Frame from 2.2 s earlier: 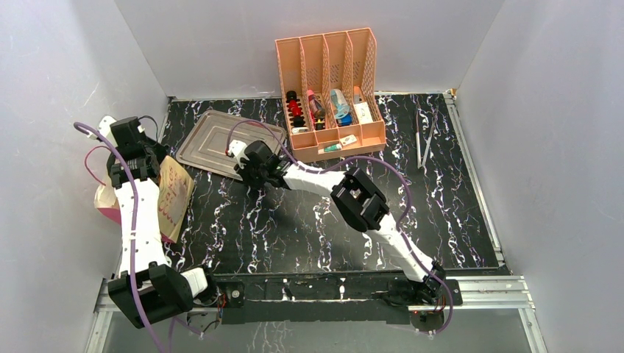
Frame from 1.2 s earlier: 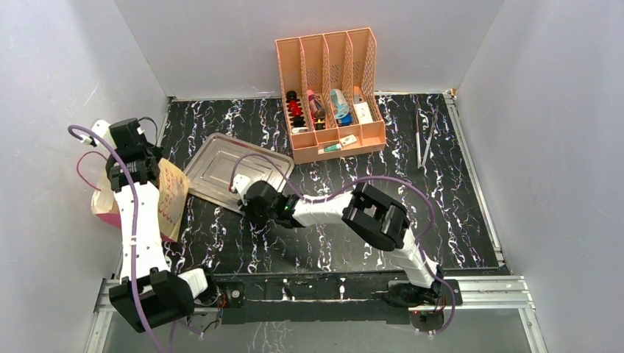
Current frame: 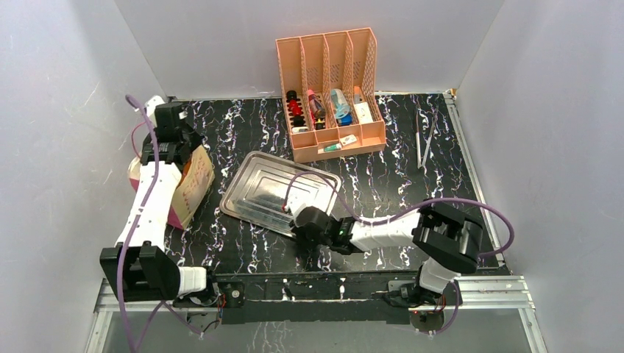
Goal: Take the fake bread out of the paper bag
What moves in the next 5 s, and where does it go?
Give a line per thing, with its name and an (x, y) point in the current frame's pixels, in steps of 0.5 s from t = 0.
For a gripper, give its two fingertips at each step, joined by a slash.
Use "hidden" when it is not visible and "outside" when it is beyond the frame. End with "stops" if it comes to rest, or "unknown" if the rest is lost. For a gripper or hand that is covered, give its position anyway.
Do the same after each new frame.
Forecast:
silver metal tray: (280, 194) (288, 194) (304, 195) (316, 195) (323, 195) (330, 195) stops
paper bag with pink handles: (175, 185) (195, 169) (202, 164) (208, 159) (212, 155) (215, 152) (214, 151) stops
metal tongs: (424, 138) (424, 138) (424, 138) (424, 138) (424, 138) (424, 138) (424, 138) (424, 138) (421, 137) (412, 134) (402, 133)
robot's left gripper: (194, 139)/(194, 139) (220, 126)/(220, 126) (229, 123)/(229, 123) (238, 118)/(238, 118) (242, 117)/(242, 117) (240, 115)/(241, 114) (232, 114)/(242, 110) (229, 114)/(243, 109) (223, 117)/(245, 109) (214, 114)/(241, 103) (196, 92)/(225, 77)
robot's right gripper: (300, 237)/(301, 236) (333, 213)/(334, 213) (344, 204)/(351, 206) (369, 195)/(376, 198) (367, 189)/(383, 194) (391, 163)/(412, 173) (403, 152)/(426, 162) (411, 141)/(432, 151) (417, 141)/(422, 144) (407, 146)/(413, 149) (396, 144)/(402, 146)

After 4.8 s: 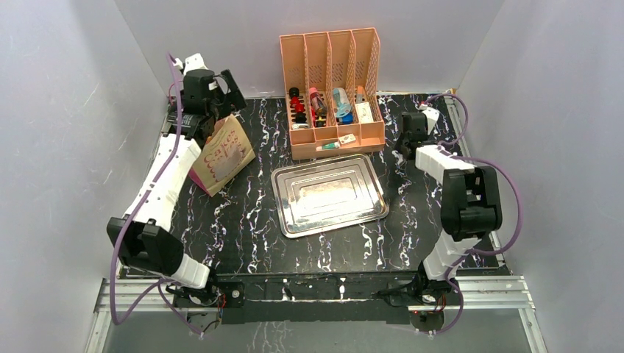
paper bag with pink handles: (214, 147) (214, 145) (215, 145) (215, 145) (215, 145) (215, 145) (212, 147) (214, 151) (228, 159) (243, 166) (242, 170)
metal tongs: (407, 133) (395, 133) (366, 133) (348, 138) (336, 143) (326, 147) (318, 152) (310, 159) (304, 178) (297, 197) (273, 215)
orange oval fake bread: hidden hidden hidden hidden hidden hidden hidden (223, 149) (237, 157) (251, 165) (251, 172)
robot's left gripper: (212, 110)/(239, 99) (181, 92)/(211, 74) (132, 118)/(158, 93) (151, 132)/(177, 113) (154, 133)/(179, 115) (166, 136)/(186, 121) (177, 130)/(177, 130) (180, 124)/(180, 124) (206, 147)/(206, 147) (207, 155)/(207, 155) (206, 160)/(206, 160)
robot's right gripper: (404, 145)/(410, 147) (392, 143)/(398, 145) (362, 141)/(369, 141) (345, 151)/(351, 150) (334, 154)/(340, 153) (324, 156)/(331, 155) (318, 165)/(325, 163) (311, 164)/(318, 162) (313, 179)/(321, 176) (300, 224)/(307, 220) (291, 245)/(298, 240)

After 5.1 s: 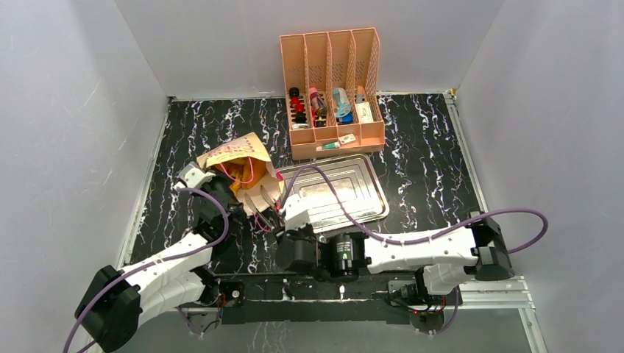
paper bag with pink handles: (242, 171) (241, 171) (243, 170) (243, 168) (242, 168) (239, 170) (234, 173) (234, 176) (230, 178) stops
metal tongs: (270, 216) (269, 211) (267, 213) (267, 212) hidden hidden hidden (274, 203) (272, 205) (272, 208) (273, 213)
orange oval fake bread: (251, 173) (250, 175) (252, 176) hidden hidden hidden hidden hidden hidden hidden (243, 193)
robot's left gripper: (208, 163)/(208, 163) (218, 170)/(218, 170) (226, 176)/(226, 176) (231, 177)/(231, 177) (225, 176)/(225, 176) (216, 187)/(216, 187) (215, 194)/(215, 194) (223, 197)/(223, 197) (219, 197)/(219, 197) stops
robot's right gripper: (282, 240)/(291, 235) (266, 218)/(277, 215) (268, 223)/(279, 221) (272, 215)/(283, 214) (301, 226)/(313, 224) (294, 232)/(310, 227) (292, 232)/(296, 231) (274, 213)/(279, 212) (271, 213)/(276, 212) (275, 219)/(280, 218) (271, 228)/(278, 226)

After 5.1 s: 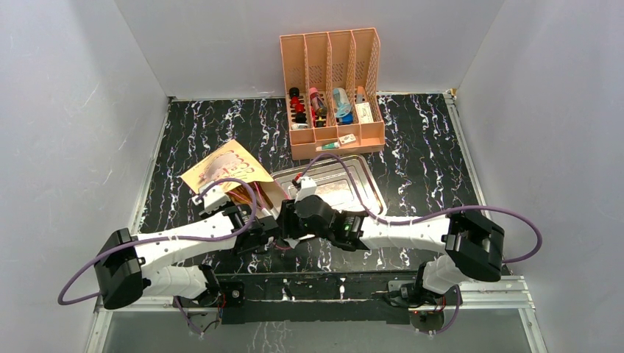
metal tongs: (273, 214) (276, 219) (276, 230) (276, 238) (279, 236) (279, 236) (279, 236) (281, 234) (283, 233) (287, 234) (301, 232)
orange oval fake bread: (243, 193) (245, 194) (244, 195) (243, 195) hidden hidden hidden (244, 198) (245, 198) (246, 199) (258, 197)
robot's right gripper: (271, 227)/(278, 225) (278, 234)/(286, 232) (275, 237)/(285, 234) (264, 233)/(277, 228) (269, 237)/(286, 229) (270, 242)/(286, 233) (273, 237)/(280, 233) (273, 235)/(279, 231) (277, 237)/(283, 234) (283, 240)/(288, 238) (300, 246)/(305, 243)

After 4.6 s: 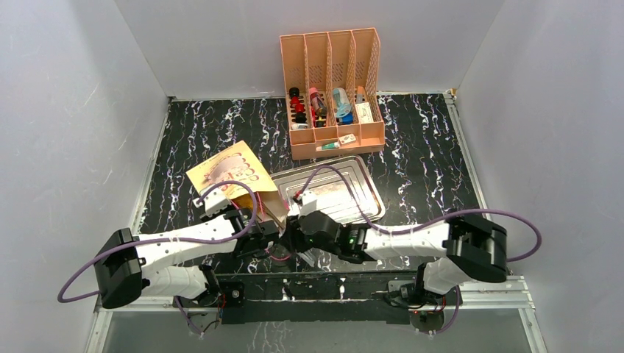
paper bag with pink handles: (235, 182) (234, 178) (233, 173) (231, 169) (226, 170) (222, 172) (221, 174) stops
metal tongs: (289, 234) (304, 232) (319, 230) (332, 229) (338, 234) (340, 237) (335, 232) (321, 228) (305, 230) (280, 237) (271, 246)
orange oval fake bread: (247, 199) (261, 196) (275, 193) (288, 192) (292, 201) (294, 209) (293, 213) stops
robot's left gripper: (217, 200)/(217, 200) (212, 197)/(212, 197) (213, 190)/(213, 190) (218, 184)/(218, 184) (213, 184)/(213, 184) (206, 187)/(206, 187) (202, 187)/(202, 187) (198, 182)/(198, 182) (192, 184)/(192, 184) (192, 185)/(192, 185) (197, 187)/(197, 187)
robot's right gripper: (279, 240)/(285, 237) (299, 246)/(304, 243) (310, 244)/(315, 242) (326, 236)/(331, 234) (333, 235)/(338, 233) (338, 243)/(343, 242) (339, 244)/(343, 244) (331, 235)/(336, 233) (312, 232)/(319, 229) (291, 249)/(298, 244) (257, 246)/(268, 238)

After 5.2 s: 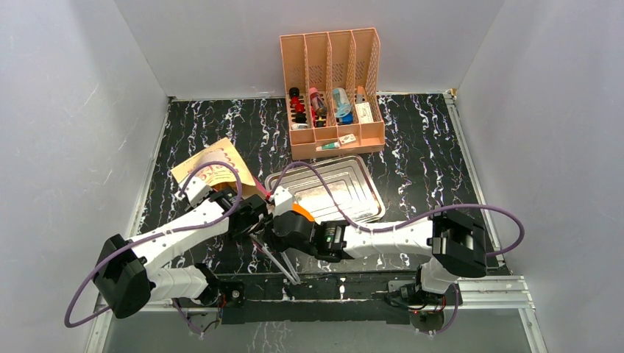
metal tongs: (272, 251) (271, 252) (270, 252) (270, 252) (270, 246) (269, 234) (262, 227) (254, 217) (252, 215) (250, 213) (248, 210)
robot's right gripper: (263, 236)/(265, 234) (268, 250)/(283, 239) (267, 264)/(281, 251) (268, 256)/(273, 251) (273, 254)/(277, 251) (267, 240)/(272, 239) (259, 227)/(264, 228) (256, 220)/(262, 223) (254, 215)/(260, 220) (253, 209)/(260, 214) (254, 210)/(256, 211)

